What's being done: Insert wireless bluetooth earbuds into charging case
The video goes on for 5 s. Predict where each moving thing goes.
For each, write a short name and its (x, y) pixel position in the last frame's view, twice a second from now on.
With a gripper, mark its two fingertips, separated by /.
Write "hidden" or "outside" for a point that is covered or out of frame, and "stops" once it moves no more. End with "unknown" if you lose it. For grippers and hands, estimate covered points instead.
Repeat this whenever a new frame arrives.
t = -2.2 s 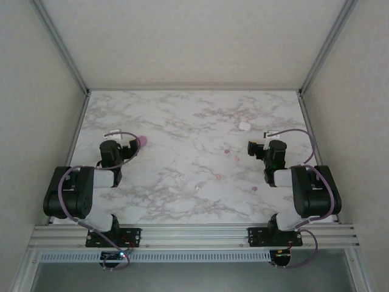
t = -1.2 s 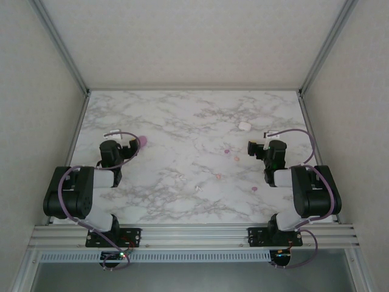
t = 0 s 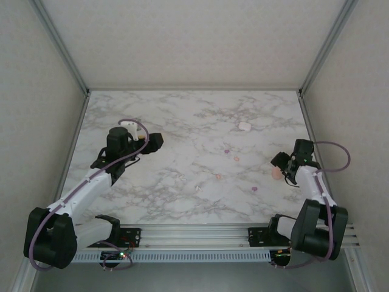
pink charging case: (277, 173) (276, 172) (271, 170) (269, 169) (268, 169) (258, 159) (235, 145) (223, 146) (222, 145) (222, 144) (216, 125)
robot's left gripper: (145, 136)/(162, 136) (144, 137)/(162, 137) (144, 136)/(162, 136) (144, 137)/(162, 136) (144, 137)/(162, 136) (144, 136)/(161, 135) (161, 123)/(175, 123) (200, 131)/(210, 136) (213, 137)/(221, 142) (218, 141)/(223, 143) (210, 124)/(212, 124)
robot's right gripper: (276, 162)/(289, 174) (269, 164)/(280, 172) (264, 165)/(276, 171) (264, 167)/(273, 172) (264, 169)/(273, 173) (256, 164)/(264, 166) (226, 151)/(232, 145) (217, 150)/(221, 142) (215, 149)/(220, 140) (215, 147)/(220, 139) (219, 146)/(229, 133)

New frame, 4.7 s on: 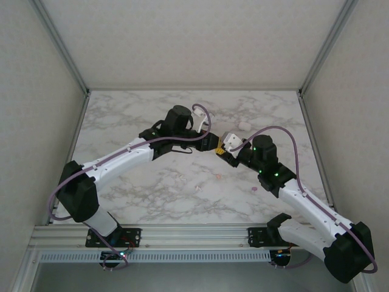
pink charging case: (222, 144) (212, 113) (215, 107) (217, 104) (216, 103) (216, 103) (216, 105) (215, 105) (208, 112) (204, 118) (203, 119)
robot's left gripper: (219, 141)/(222, 142) (209, 112)/(211, 111) (213, 105)/(214, 104) (212, 104)/(213, 102) (213, 104)/(214, 102) (213, 103)/(214, 101) (212, 105)/(213, 103) (211, 106)/(213, 104) (191, 112)/(198, 124) (199, 117)/(202, 131) (201, 117)/(203, 128)
robot's right gripper: (216, 148)/(221, 139) (221, 140)/(230, 126) (216, 116)/(222, 103) (215, 115)/(220, 102) (216, 111)/(220, 101) (216, 111)/(220, 102) (215, 114)/(219, 104) (214, 113)/(218, 105) (210, 118)/(211, 111) (206, 125)/(207, 118) (206, 126)/(206, 119)

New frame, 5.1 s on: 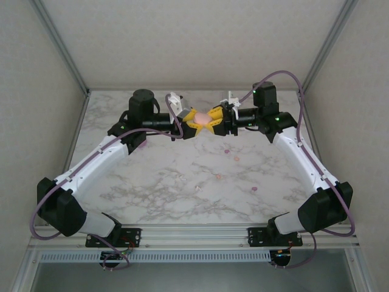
pink charging case: (202, 119) (202, 118) (202, 118) (202, 118) (202, 116) (197, 113) (195, 113) (193, 112) stops
robot's left gripper: (201, 117)/(203, 127) (201, 116)/(203, 126) (201, 117)/(203, 125) (201, 118)/(203, 126) (200, 119)/(202, 126) (195, 118)/(199, 124) (191, 116)/(194, 122) stops
robot's right gripper: (206, 126)/(206, 119) (205, 125)/(206, 117) (205, 126)/(206, 116) (208, 119)/(211, 110) (208, 110)/(215, 103) (246, 98)/(257, 101) (238, 146)/(244, 148) (234, 152)/(240, 154) (233, 153)/(239, 155) (230, 156)/(235, 157) (226, 158)/(232, 158)

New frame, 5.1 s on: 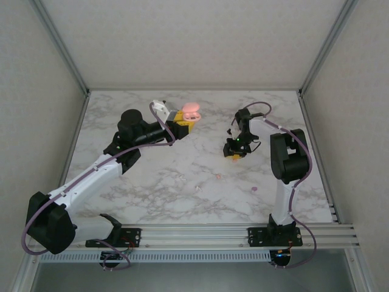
robot's right gripper: (226, 158)/(231, 158) (228, 150)/(235, 150) (241, 132)/(262, 136) (244, 140)/(259, 150) (235, 148)/(244, 157) (232, 155)/(238, 161) (231, 157)/(236, 163) (231, 157)/(235, 162) (231, 158)/(235, 162) (231, 160)/(234, 161) (230, 163)/(234, 164)

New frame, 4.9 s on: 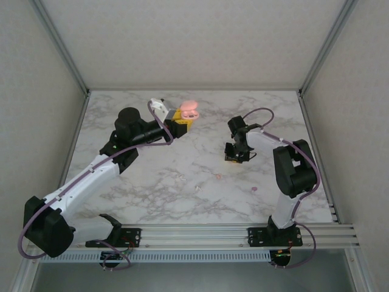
pink earbud: (233, 162) (241, 162) (239, 167) (236, 167) (234, 167) (233, 167) (233, 167) (233, 167) (233, 167) (233, 164) (227, 143)
robot's right gripper: (228, 161)/(232, 161) (237, 162)/(241, 162) (237, 169)/(241, 168) (230, 168)/(236, 167) (228, 162)/(234, 162) (229, 165)/(235, 165) (230, 167)/(234, 166) (230, 167)/(234, 167) (230, 167)/(233, 167) (229, 162)/(232, 162) (225, 140)/(227, 141)

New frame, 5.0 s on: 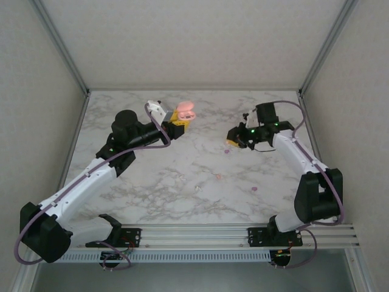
pink charging case: (186, 111) (188, 112) (191, 114) (195, 115) (198, 115) (200, 115) (198, 114) (196, 112) (195, 111) (197, 110) (199, 113)
pink earbud: (227, 143) (222, 123) (222, 117) (219, 114) (214, 114) (210, 114) (208, 110) (208, 109) (208, 111) (208, 116) (206, 116)
robot's left gripper: (184, 115)/(188, 121) (187, 116)/(191, 122) (190, 118)/(194, 124) (192, 119)/(196, 126) (196, 119)/(199, 126) (198, 119)/(201, 126) (196, 117)/(199, 125) (193, 114)/(196, 122) (193, 114)/(196, 121) (194, 113)/(197, 121) (197, 116)/(200, 123)
robot's right gripper: (225, 139)/(227, 141) (222, 120)/(222, 122) (223, 114)/(222, 116) (217, 108)/(216, 110) (210, 112)/(210, 114) (209, 109)/(209, 110) (207, 105)/(207, 108) (207, 105)/(207, 107) (207, 109)/(207, 111) (208, 113)/(209, 114) (205, 110)/(206, 111)

